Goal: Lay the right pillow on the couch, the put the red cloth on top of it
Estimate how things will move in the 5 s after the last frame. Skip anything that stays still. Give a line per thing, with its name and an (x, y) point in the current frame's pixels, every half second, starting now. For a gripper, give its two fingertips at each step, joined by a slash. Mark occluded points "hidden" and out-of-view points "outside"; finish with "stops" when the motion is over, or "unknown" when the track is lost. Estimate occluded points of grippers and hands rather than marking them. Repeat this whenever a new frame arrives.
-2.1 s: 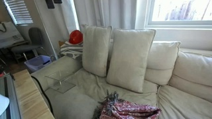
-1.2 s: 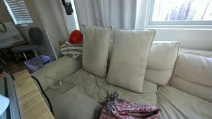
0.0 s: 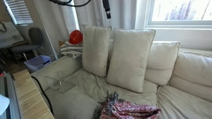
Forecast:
large beige pillow: (130, 59) (130, 59) (130, 59) (130, 59) (130, 59) (130, 60) (130, 60) (132, 61) (138, 56) (133, 53) (130, 53)
gripper: (110, 18)/(109, 17) (109, 20)/(108, 17) (115, 27)/(115, 21) (122, 33)/(121, 26) (126, 36)/(125, 31) (127, 38)/(126, 34) (127, 37)/(128, 36) (130, 36)/(130, 36) (133, 31)/(133, 30) (125, 25)/(126, 25) (120, 24)/(121, 23)

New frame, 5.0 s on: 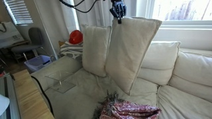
large beige pillow: (130, 53) (128, 55) (128, 60) (130, 64) (138, 68) (147, 74) (146, 75) stops
gripper: (120, 24)/(121, 23) (120, 24)/(121, 24) (123, 28)/(125, 27) (133, 39)/(134, 38) (140, 42)/(143, 41) (140, 42)/(149, 39) (139, 43)/(149, 39) (128, 46)/(134, 42) (120, 51)/(124, 48) (116, 54)/(120, 51) (110, 67)/(112, 63)

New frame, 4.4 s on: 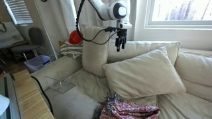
large beige pillow: (145, 75) (145, 75) (146, 76) (147, 78) (148, 80) (148, 80) (149, 80) (142, 82) (139, 84) (138, 87) (138, 87)
gripper: (119, 52)/(123, 49) (110, 66)/(112, 62) (116, 67)/(116, 62) (118, 68)/(119, 65) (125, 65)/(125, 64) (125, 64)/(126, 64) (127, 62)/(128, 62) (121, 63)/(122, 62) (117, 65)/(120, 63) (124, 64)/(130, 59) (126, 64)/(132, 58)

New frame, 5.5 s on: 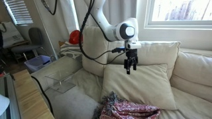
red patterned cloth: (127, 114) (127, 114) (127, 114) (127, 114) (127, 114) (127, 114) (128, 113) (128, 108) (128, 103) (127, 94) (126, 87)
gripper: (129, 74)/(135, 70) (134, 101)/(136, 95) (134, 110)/(134, 104) (134, 111)/(133, 103) outside/(137, 108) (139, 115)/(138, 108) (139, 107)/(139, 105) (143, 96)/(143, 94) (137, 81)/(137, 79) (130, 63)/(130, 61) (126, 43)/(126, 42)

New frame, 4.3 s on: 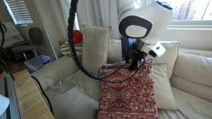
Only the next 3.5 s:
red patterned cloth: (127, 97) (127, 90) (126, 83) (125, 81) (124, 86) stops
gripper: (132, 69)/(132, 68) (127, 49)/(126, 47) (128, 40)/(128, 39) (133, 51)/(132, 50) (132, 67)/(132, 66) (132, 75)/(131, 73) (136, 78)/(136, 73) (144, 76)/(141, 67)

